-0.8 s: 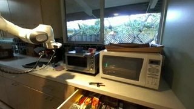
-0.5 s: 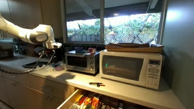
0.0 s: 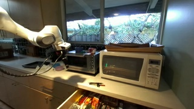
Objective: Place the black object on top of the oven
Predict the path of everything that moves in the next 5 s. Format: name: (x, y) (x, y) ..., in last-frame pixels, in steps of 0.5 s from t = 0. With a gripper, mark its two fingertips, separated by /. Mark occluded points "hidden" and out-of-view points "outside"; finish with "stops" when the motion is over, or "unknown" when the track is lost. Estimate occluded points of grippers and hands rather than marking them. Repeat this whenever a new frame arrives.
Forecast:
small black clip: (98, 85) (98, 85) (98, 85) (98, 85) (98, 85) (98, 85) (98, 85) (98, 85) (98, 85) (98, 85) (93, 74)
gripper: (68, 67)/(65, 63) (83, 76)/(81, 72) (87, 80)/(84, 78) (91, 82)/(86, 80) (102, 84)/(94, 82) (103, 81)/(95, 80) (101, 82)/(93, 82) (99, 83)/(94, 82) (101, 83)/(95, 81) (100, 84)/(97, 83) (100, 83)/(99, 83)

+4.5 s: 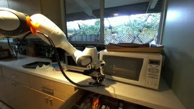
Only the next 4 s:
small black clip: (98, 85) (93, 73) (88, 61) (84, 55) (83, 53) (82, 46) (83, 47) (85, 51) (86, 51)
gripper: (100, 84)/(97, 83) (100, 83)/(99, 83) (96, 67)/(95, 67) (87, 52)/(86, 53) (84, 49)/(83, 49) (83, 44)/(82, 44) (83, 45)/(83, 45) (87, 49)/(86, 49) (89, 49)/(87, 49)

